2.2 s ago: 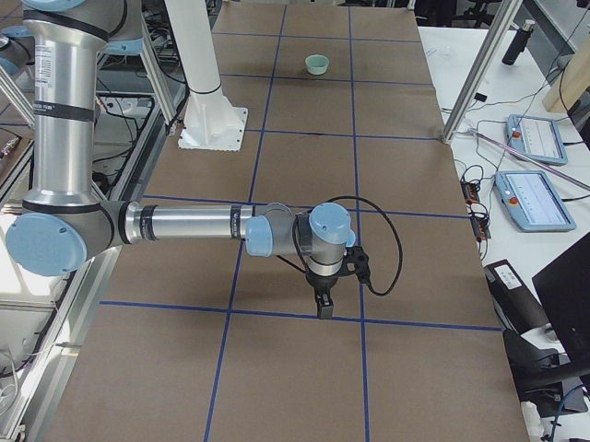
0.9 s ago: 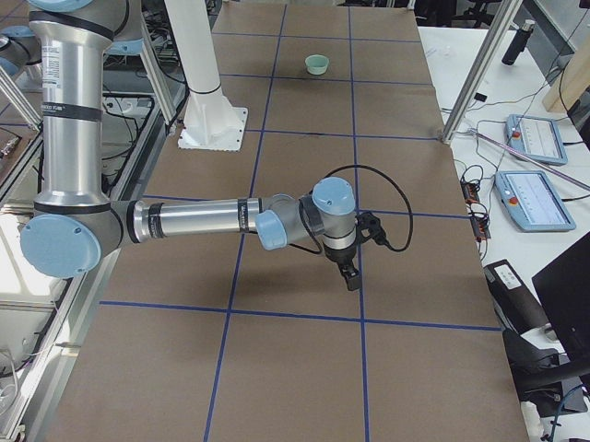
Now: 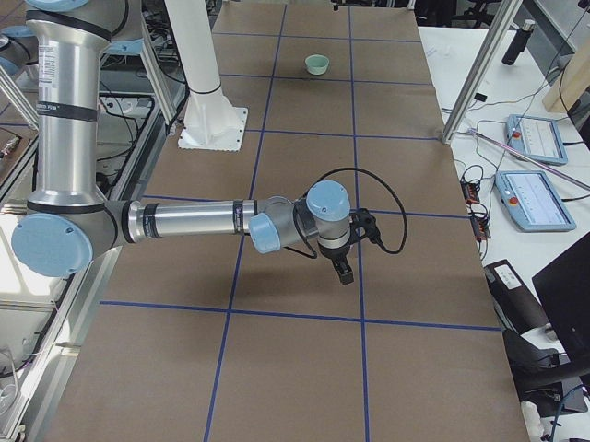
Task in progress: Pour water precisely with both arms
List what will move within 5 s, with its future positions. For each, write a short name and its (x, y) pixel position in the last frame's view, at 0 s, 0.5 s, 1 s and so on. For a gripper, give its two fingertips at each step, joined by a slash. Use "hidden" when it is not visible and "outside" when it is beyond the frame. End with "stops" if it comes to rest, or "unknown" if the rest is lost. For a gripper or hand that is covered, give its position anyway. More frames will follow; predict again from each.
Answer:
pale green bowl: (317, 64) (317, 64) (317, 64) (316, 65) (315, 67) (319, 79) (323, 91) (321, 111) (319, 127) stops
robot's left gripper: outside/(339, 5) (332, 31)/(329, 38) (324, 47)/(321, 55) (322, 54)/(319, 60) (321, 57)/(321, 58) (325, 58)/(325, 58) (329, 76)/(329, 76) (329, 104)/(329, 104) (325, 114)/(325, 115) (329, 107)/(327, 113) (335, 66)/(330, 76)
robot's right gripper: (331, 251)/(344, 279) (329, 253)/(341, 281) (329, 253)/(341, 280) (329, 252)/(341, 280) (329, 252)/(342, 279) (329, 251)/(341, 279) (329, 252)/(341, 279) (329, 252)/(341, 280) (326, 253)/(338, 281) (326, 253)/(338, 281) (332, 231)/(340, 260)

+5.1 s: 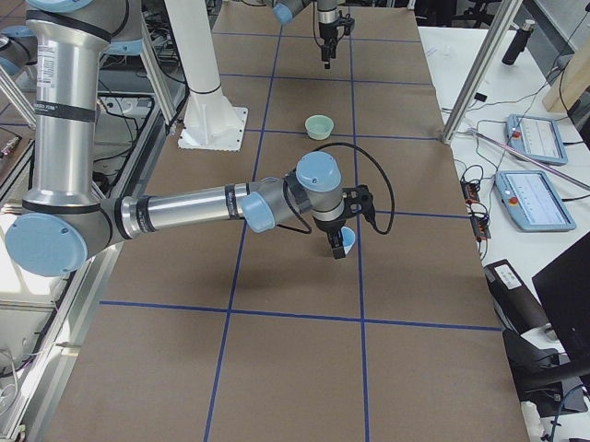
robot's left gripper: (337, 55)/(331, 64) (349, 7)/(341, 16) outside outside stops
robot's right gripper: (332, 224)/(339, 252) (329, 188)/(329, 213) (326, 186)/(320, 206) (329, 201)/(317, 218) (336, 218)/(322, 234) (341, 225)/(326, 240) (342, 236)/(326, 250) (346, 241)/(330, 255) (350, 242)/(334, 256) (356, 245)/(340, 259) (357, 251)/(344, 262)

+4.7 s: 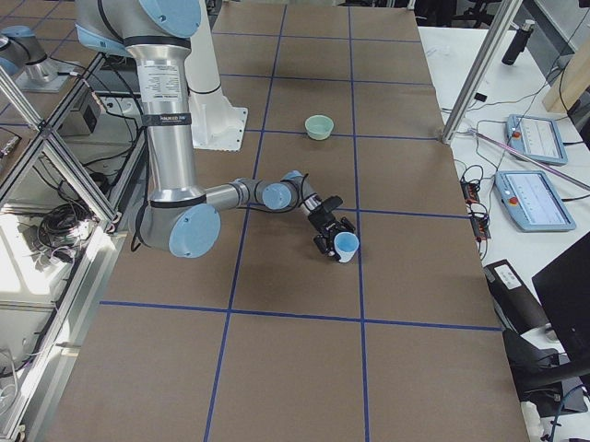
light blue cup: (346, 247) (350, 245) (354, 232) (356, 211) (358, 190) (349, 171) (336, 153) (322, 135) (318, 128) (315, 122) (312, 122)
robot's right gripper: (357, 248)/(340, 261) (359, 251)/(347, 261) (368, 245)/(356, 255) (375, 222)/(369, 235) (370, 192)/(369, 206) (347, 163)/(353, 175) (323, 142)/(335, 151) (316, 135)/(329, 141) (315, 124)/(329, 128) (309, 123)/(323, 127) (306, 122)/(319, 126)

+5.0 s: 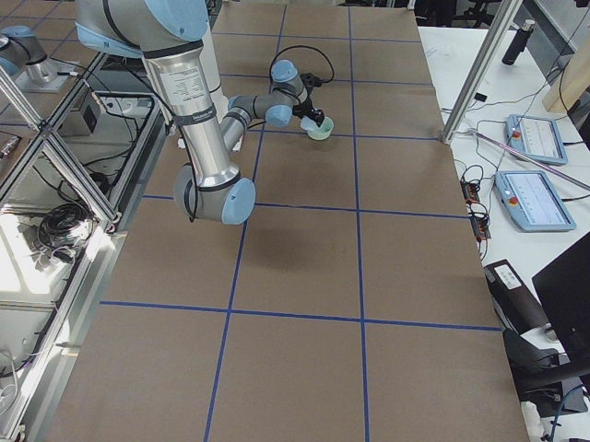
light blue cup: (312, 122) (311, 122) (311, 121) (311, 121) (312, 121) (312, 121) (312, 121) (314, 113) (317, 104) (328, 106) (340, 109)
robot's right gripper: (306, 122)/(319, 126) (304, 122)/(317, 126) (304, 121)/(318, 125) (305, 122)/(318, 125) (306, 122)/(319, 125) (307, 122)/(320, 125) (307, 123)/(320, 125) (308, 119)/(321, 122) (312, 106)/(325, 110) (321, 96)/(332, 103) (334, 95)/(342, 105)

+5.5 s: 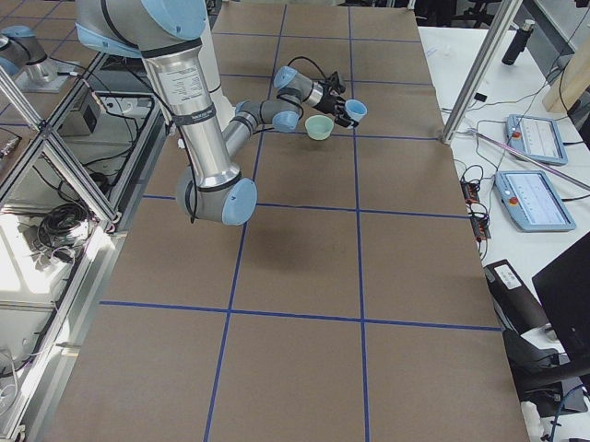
light blue cup: (353, 112) (354, 145) (352, 177) (349, 208) (346, 239) stops
robot's right gripper: (352, 111)/(356, 123) (359, 145)/(359, 157) (357, 180)/(354, 193) (354, 218)/(348, 231) (354, 240)/(346, 253) (354, 241)/(343, 258) (354, 238)/(344, 256) (357, 232)/(347, 250) (363, 228)/(352, 247) (369, 220)/(359, 239) (374, 211)/(370, 229)

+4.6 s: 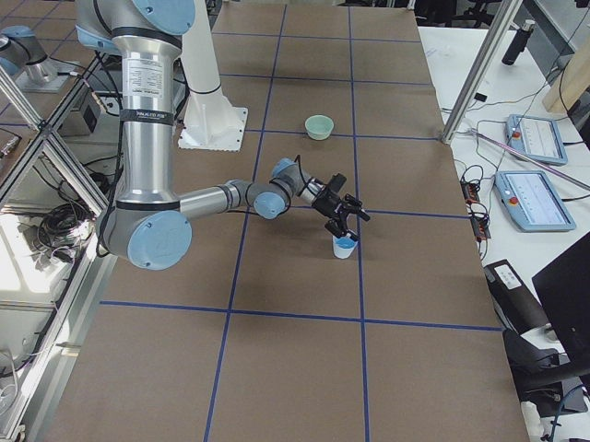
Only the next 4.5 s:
robot's right gripper: (370, 218)/(360, 236) (376, 211)/(374, 229) (378, 224)/(386, 247) (361, 253)/(376, 280) (330, 296)/(344, 329) (306, 323)/(315, 358) (312, 310)/(314, 345) stops

